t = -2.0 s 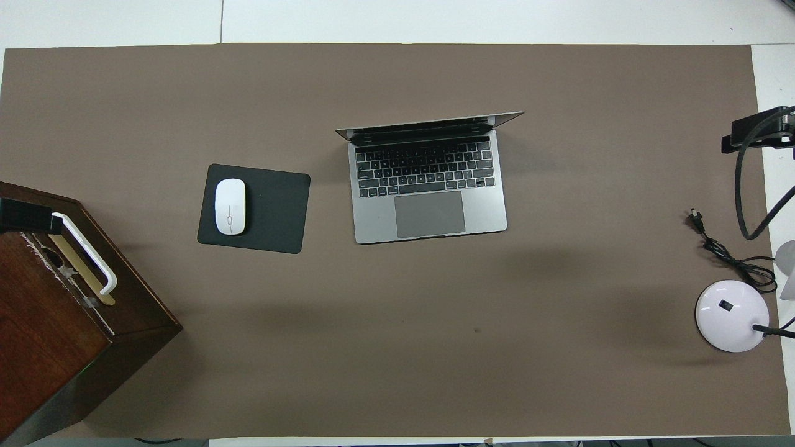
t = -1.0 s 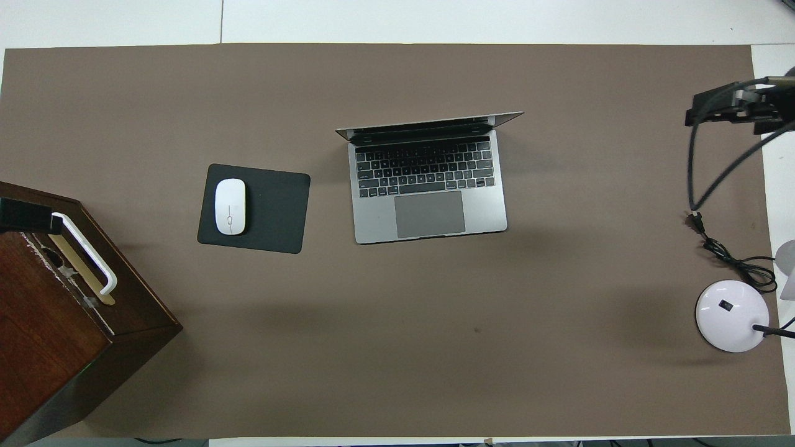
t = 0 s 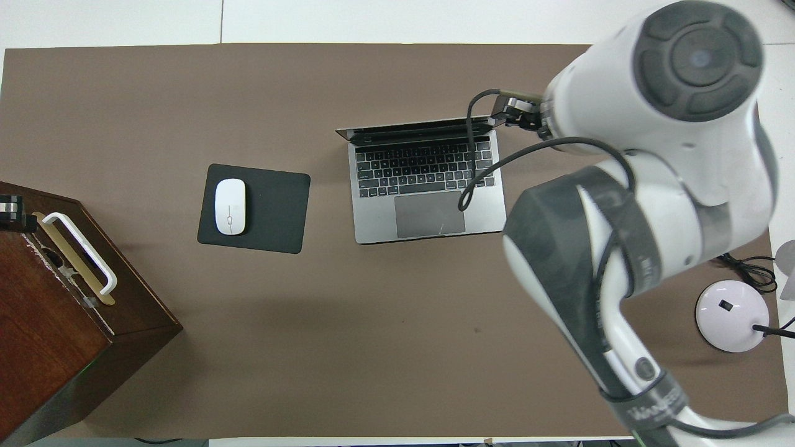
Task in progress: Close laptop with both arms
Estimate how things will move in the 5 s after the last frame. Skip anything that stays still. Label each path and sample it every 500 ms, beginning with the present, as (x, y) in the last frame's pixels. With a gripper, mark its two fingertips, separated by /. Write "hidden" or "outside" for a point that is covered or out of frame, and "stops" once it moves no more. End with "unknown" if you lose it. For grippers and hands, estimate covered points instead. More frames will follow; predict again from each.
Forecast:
robot's left gripper: (28, 223)/(22, 224) (69, 204)/(68, 204) (172, 216)/(171, 216) (236, 229)/(235, 229) (300, 241)/(299, 241) (348, 245)/(348, 245) (358, 247)/(358, 247) (365, 239)/(364, 239) (367, 237)/(367, 237) (367, 231)/(367, 231) (368, 230)/(368, 230)
robot's right gripper: (573, 136)/(512, 117) (531, 140)/(470, 126) (556, 90)/(491, 93) (534, 71)/(472, 73) (489, 82)/(455, 81) (459, 86)/(459, 86) (463, 84)/(463, 84) (450, 84)/(450, 84) (439, 87)/(438, 87) (432, 92)/(432, 92) (433, 91)/(432, 91)

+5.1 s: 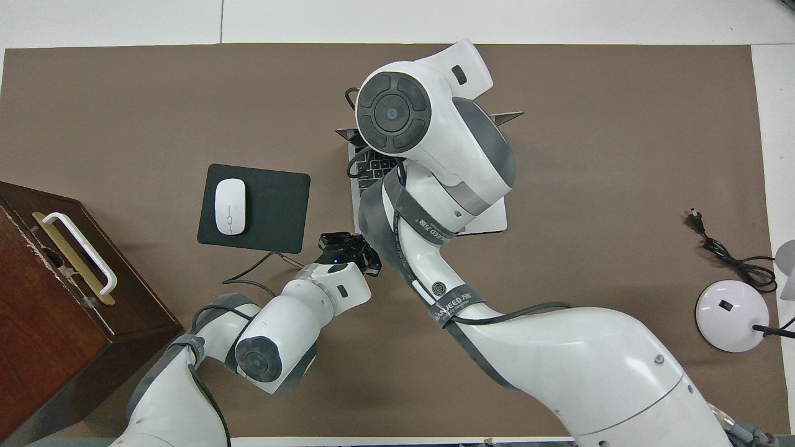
robot's right gripper: (432, 90)/(432, 90) (428, 96)/(428, 96) (415, 120)/(415, 120) (409, 141)/(409, 141) (407, 151)/(407, 151) (411, 159)/(411, 159) (415, 163)/(415, 163) (414, 172)/(414, 172) (414, 176)/(414, 176) (415, 178)/(415, 178) (425, 177)/(425, 177)

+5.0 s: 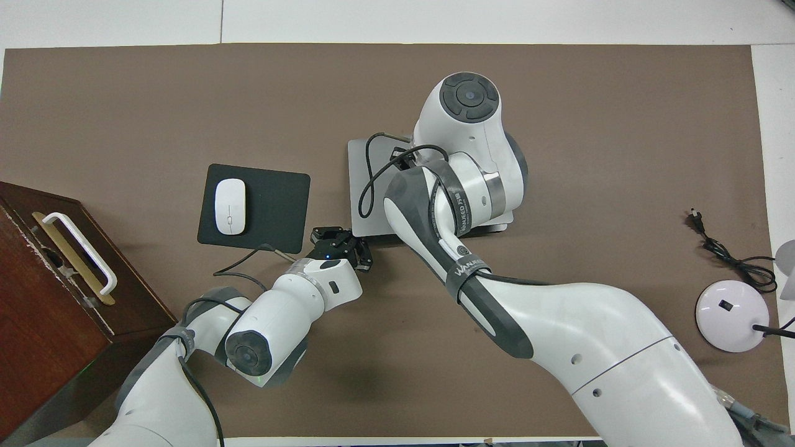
robot's left gripper: (360, 225)/(360, 225) (360, 225)/(360, 225) (359, 225)/(359, 224) (351, 225)/(351, 225) (331, 240)/(331, 239) (292, 250)/(292, 250) (238, 225)/(238, 225) (145, 208)/(145, 208) (77, 200)/(77, 200) (28, 202)/(27, 202) (41, 176)/(2, 178)
robot's right gripper: (424, 178)/(424, 178) (437, 175)/(437, 175) (489, 146)/(488, 146) (597, 114)/(597, 114) (726, 110)/(704, 111) outside/(744, 132) outside/(778, 139) outside/(778, 148) outside/(761, 175) stops

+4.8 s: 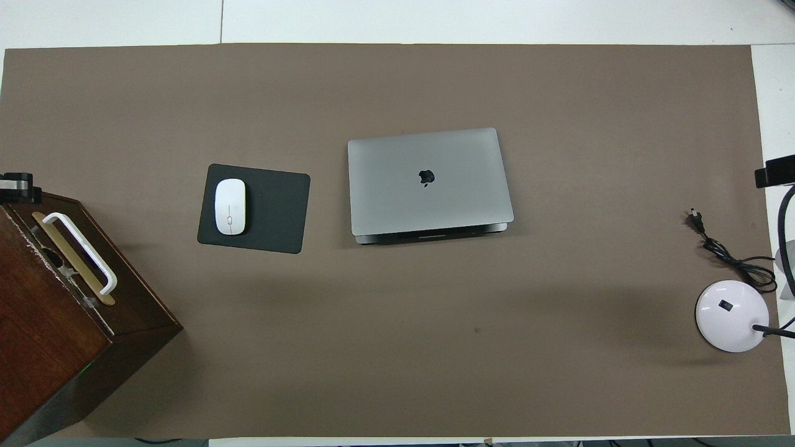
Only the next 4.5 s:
robot's left gripper: (37, 191)/(23, 192) (48, 169)/outside (61, 177)/outside (68, 178)/outside (72, 178)/outside (76, 180)/(5, 180) (80, 182)/(10, 184) stops
robot's right gripper: outside/(764, 175) outside/(764, 175) outside/(763, 173) outside/(763, 171) outside/(768, 172) outside/(766, 172) outside/(745, 173) stops

